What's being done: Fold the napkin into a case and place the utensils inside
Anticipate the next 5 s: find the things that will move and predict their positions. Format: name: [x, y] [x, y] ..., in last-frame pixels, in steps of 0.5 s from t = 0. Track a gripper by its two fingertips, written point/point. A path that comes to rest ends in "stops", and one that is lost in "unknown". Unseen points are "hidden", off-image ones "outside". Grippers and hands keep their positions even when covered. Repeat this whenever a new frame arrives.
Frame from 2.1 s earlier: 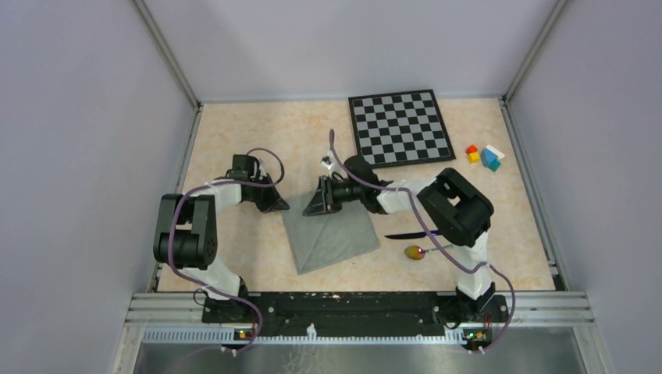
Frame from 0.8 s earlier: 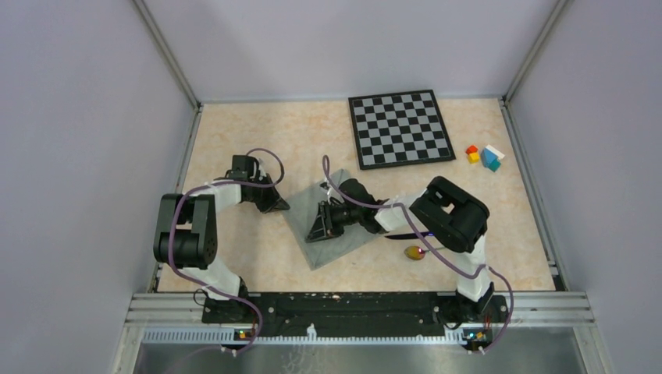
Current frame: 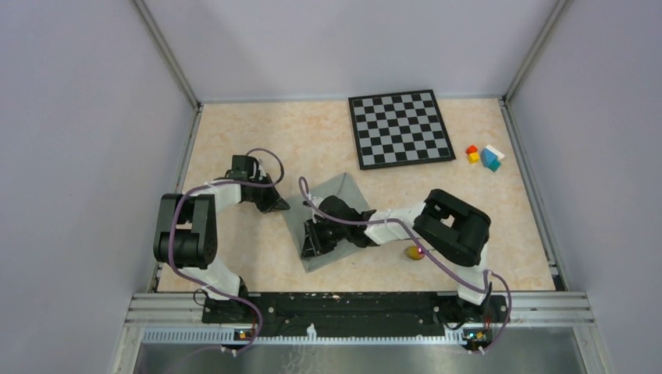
grey cloth napkin: [327, 222] [327, 222] [327, 222] [327, 222] [327, 222] [327, 219] [327, 215] [322, 215] [285, 214] [266, 224] [257, 229]
robot's left gripper: [288, 207]/[288, 207] [288, 207]/[288, 207] [289, 207]/[289, 207] [289, 207]/[289, 207] [288, 207]/[288, 207] [273, 206]/[290, 195] [277, 228]/[290, 209] [288, 222]/[292, 212] [251, 206]/[251, 206] [226, 185]/[226, 185] [289, 191]/[289, 191]
robot's right gripper: [301, 257]/[305, 256] [296, 262]/[308, 248] [303, 263]/[311, 253] [298, 266]/[309, 255] [303, 257]/[306, 255] [308, 256]/[309, 255] [308, 245]/[308, 245] [307, 244]/[307, 243] [273, 244]/[273, 244] [244, 234]/[244, 234] [307, 229]/[308, 230]

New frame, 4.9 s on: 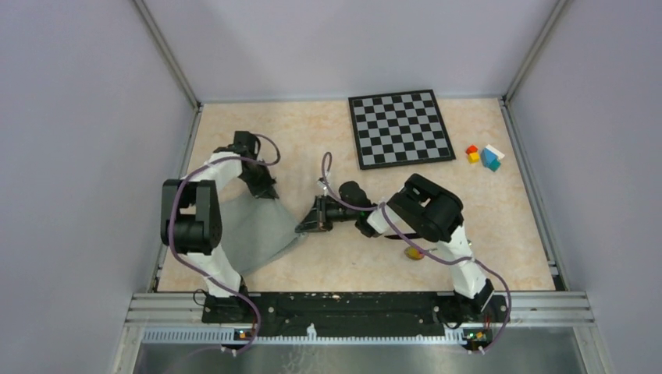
grey cloth napkin: [252, 231] [262, 222] [269, 212] [274, 211] [279, 212] [287, 211] [304, 205] [306, 202] [308, 203] [311, 204] [317, 205]
robot's left gripper: [276, 196]/[276, 196] [291, 170]/[308, 163] [271, 179]/[292, 173] [263, 190]/[284, 183] [288, 192]/[302, 184] [305, 174]/[316, 167] [279, 170]/[292, 164] [268, 203]/[272, 200] [264, 211]/[268, 209] [262, 211]/[264, 210] [255, 212]/[257, 210]
robot's right gripper: [296, 231]/[296, 231] [322, 231]/[330, 229] [307, 221]/[321, 216] [321, 219]/[322, 219] [330, 219]/[330, 219] [334, 217]/[335, 217] [350, 181]/[358, 176] [343, 188]/[346, 187] [355, 188]/[358, 187] [350, 184]/[352, 184] [367, 195]/[370, 194]

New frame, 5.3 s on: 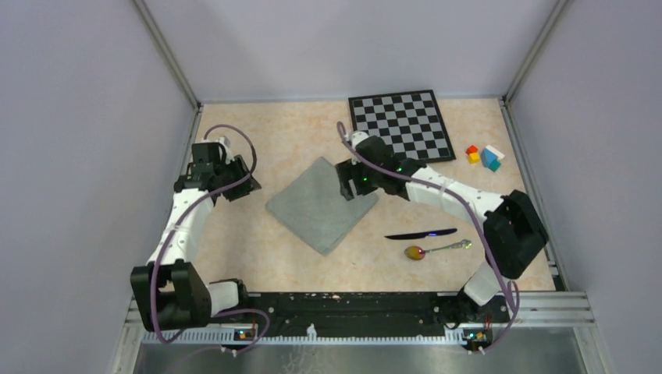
grey cloth napkin: [322, 206] [322, 206] [322, 206] [322, 206] [321, 206] [321, 206] [319, 202] [318, 201] [318, 200] [316, 205] [312, 218]
robot's left gripper: [249, 191]/[259, 186] [234, 195]/[250, 185] [237, 193]/[253, 183] [240, 195]/[255, 186] [240, 196]/[256, 185] [257, 214]/[271, 196] [275, 225]/[281, 204] [272, 225]/[278, 204] [274, 220]/[279, 204] [275, 216]/[276, 212] [264, 215]/[264, 215]
robot's right gripper: [342, 193]/[362, 183] [308, 257]/[320, 237] [318, 256]/[325, 242] [315, 252]/[324, 237] [316, 245]/[317, 243] [321, 246]/[321, 246] [324, 240]/[324, 240] [325, 235]/[325, 235] [322, 233]/[322, 233] [321, 235]/[321, 234] [308, 262]/[308, 262]

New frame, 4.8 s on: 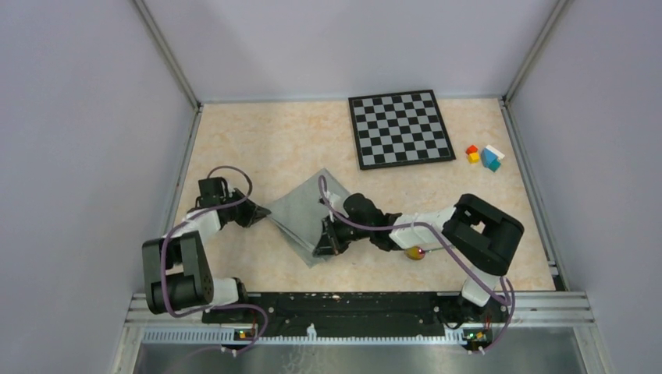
robot's left gripper: [268, 211]/[268, 211] [259, 214]/[259, 214] [261, 211]/[261, 211] [260, 218]/[260, 218] [259, 223]/[259, 223] [257, 223]/[257, 223] [256, 222]/[256, 222] [284, 207]/[284, 207] [288, 210]/[288, 210] [286, 213]/[286, 213] [285, 214]/[285, 214]
robot's right gripper: [314, 254]/[314, 253] [305, 263]/[305, 263] [306, 264]/[306, 263] [292, 278]/[305, 262] [289, 275]/[302, 258] [290, 264]/[291, 264] [303, 261]/[304, 261] [315, 258]/[315, 258] [325, 255]/[326, 255] [326, 254]/[327, 254] [328, 243]/[338, 235]

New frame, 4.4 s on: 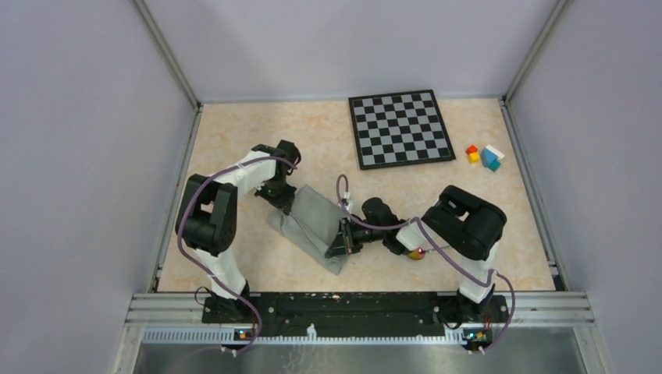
robot's left gripper: [286, 212]/[286, 212] [285, 214]/[285, 214] [285, 214]/[285, 214] [284, 216]/[290, 208] [281, 190]/[302, 176] [279, 211]/[290, 205] [284, 211]/[294, 206] [280, 209]/[296, 201] [285, 209]/[296, 203] [285, 216]/[295, 210] [290, 212]/[295, 209]
robot's right gripper: [326, 254]/[326, 254] [327, 245]/[337, 238] [330, 245]/[339, 235] [333, 244]/[341, 237] [341, 240]/[342, 239] [326, 244]/[335, 237] [325, 250]/[335, 243] [332, 247]/[332, 247] [341, 239]/[341, 239] [346, 242]/[346, 242] [343, 239]/[349, 235]

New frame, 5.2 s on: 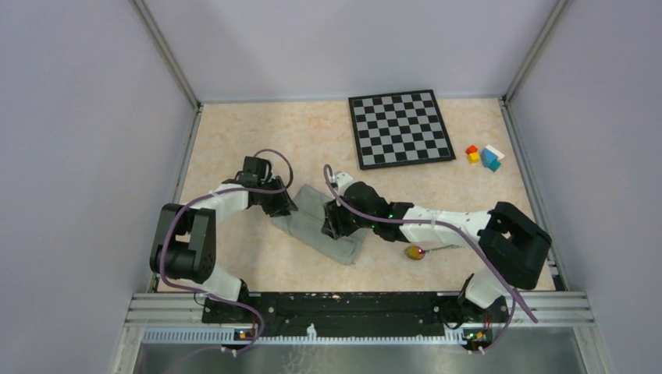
robot's left gripper: [290, 212]/[296, 208] [286, 198]/[291, 195] [294, 221]/[294, 221] [295, 218]/[295, 218] [295, 217]/[295, 217] [295, 217]/[295, 217] [286, 207]/[296, 202] [286, 222]/[301, 216] [308, 248]/[324, 246] [316, 274]/[327, 274] [320, 266]/[326, 267]
robot's right gripper: [322, 229]/[332, 223] [300, 236]/[304, 235] [293, 238]/[295, 237] [295, 240]/[297, 240] [319, 250]/[321, 250] [341, 250]/[344, 250] [345, 224]/[349, 223] [331, 254]/[335, 254] [348, 230]/[358, 229] [344, 245]/[353, 243] [342, 250]/[349, 248]

